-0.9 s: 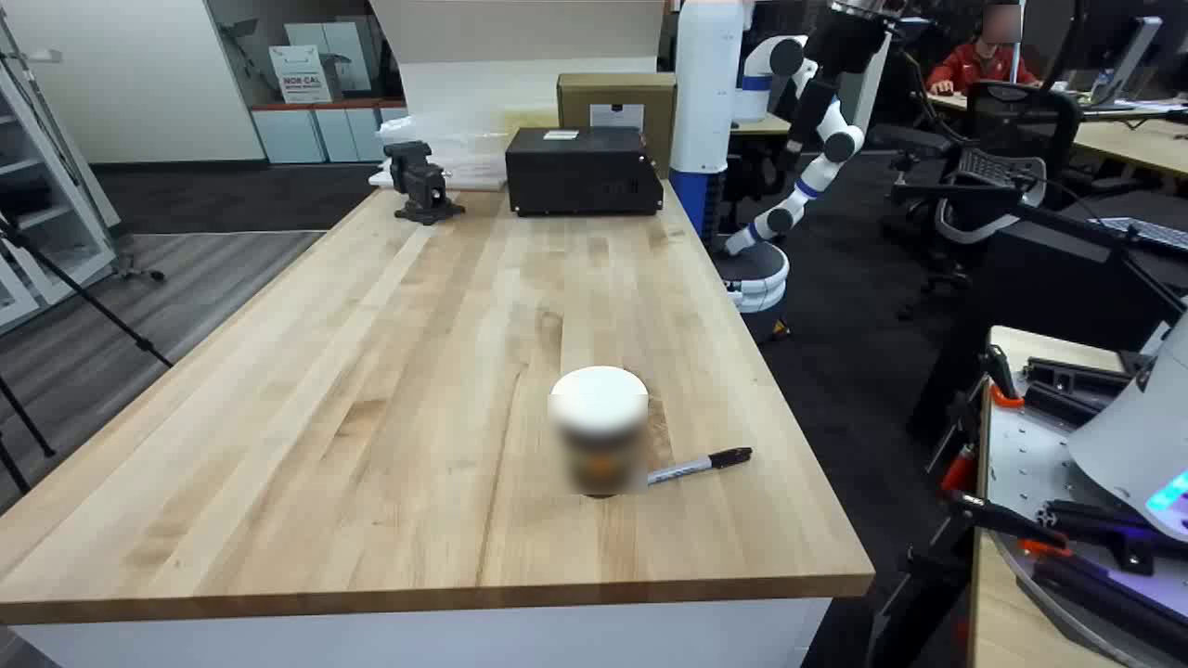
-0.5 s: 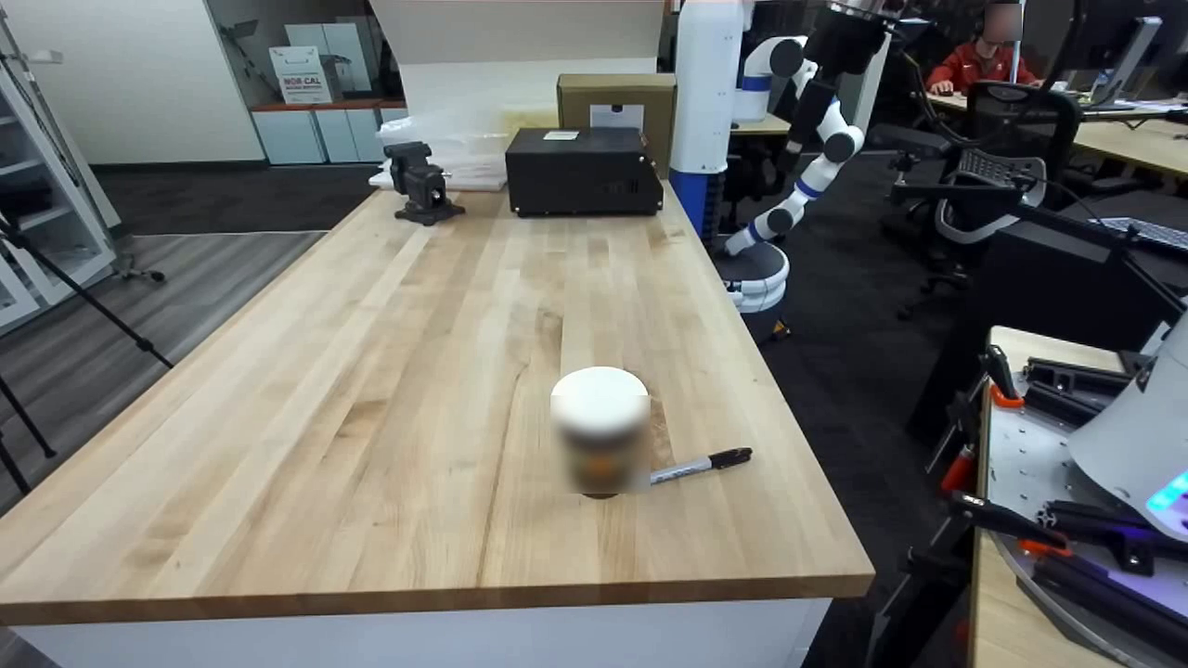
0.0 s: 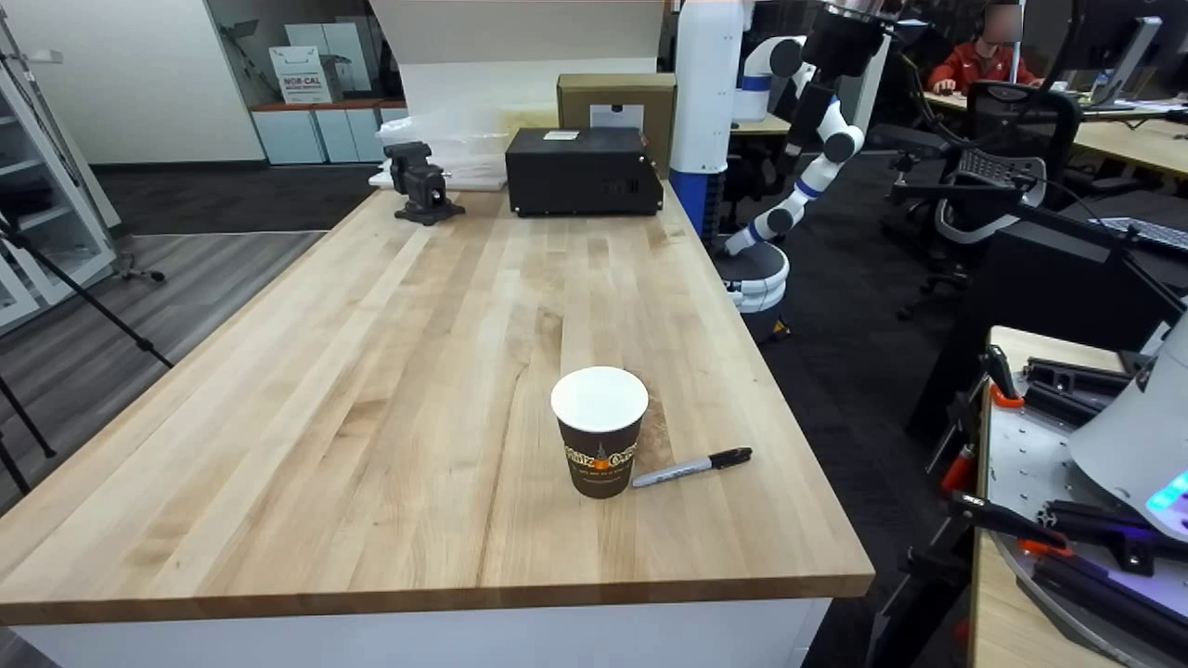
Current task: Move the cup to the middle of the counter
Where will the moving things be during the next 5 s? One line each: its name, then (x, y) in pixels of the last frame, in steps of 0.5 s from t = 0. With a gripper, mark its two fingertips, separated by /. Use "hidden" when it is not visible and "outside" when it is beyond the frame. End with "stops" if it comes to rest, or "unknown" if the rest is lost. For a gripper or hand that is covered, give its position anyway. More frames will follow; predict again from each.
brown paper cup: (600, 429) (600, 429) (600, 429) (600, 429) (600, 429) (600, 429) (600, 429) (600, 429) (601, 417) (603, 395) (613, 347)
gripper: (788, 153)/(782, 171) (768, 175)/(767, 196) (729, 200)/(737, 223) (676, 252)/(690, 279) (653, 290)/(671, 323) (623, 292)/(621, 329) (626, 342)/(622, 385) (616, 370)/(615, 405) (613, 395)/(614, 406) (607, 381)/(607, 383) (605, 296)/(604, 298)

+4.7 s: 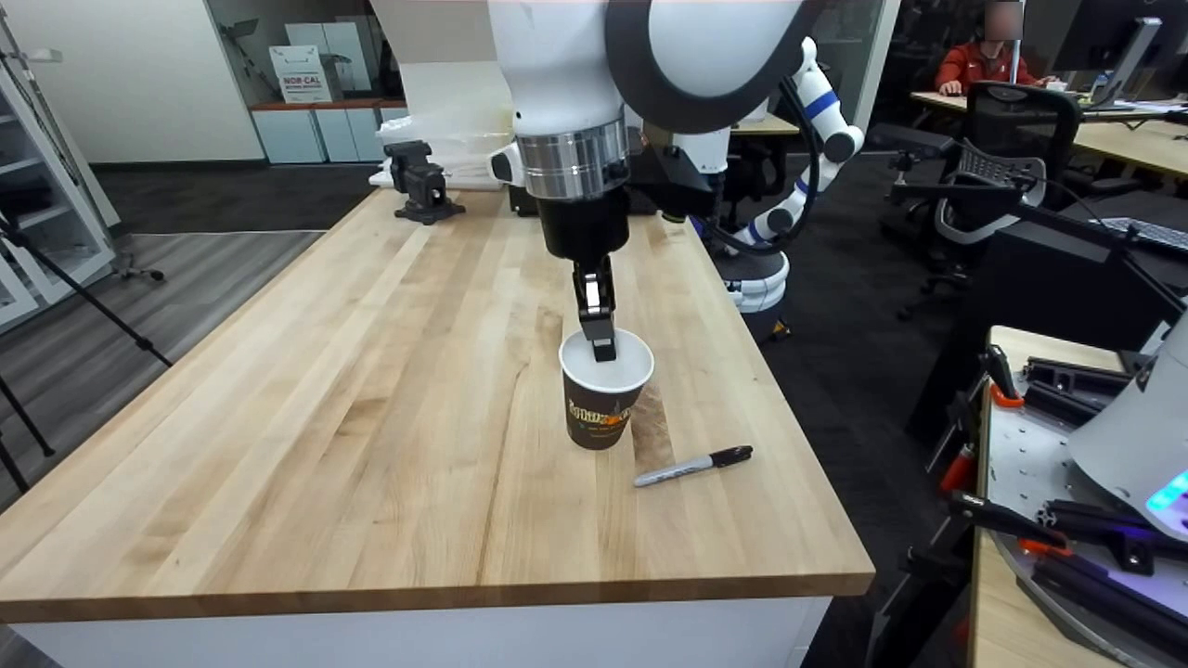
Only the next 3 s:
brown paper cup: (603, 388) (619, 327) (634, 267) (647, 232) (653, 248) (649, 263) (646, 273)
gripper: (604, 356)/(605, 358) (610, 265)/(610, 267) (639, 207)/(638, 208) (661, 211)/(661, 211) (665, 232)/(665, 233) (663, 239)/(660, 242) (656, 227)/(643, 237)

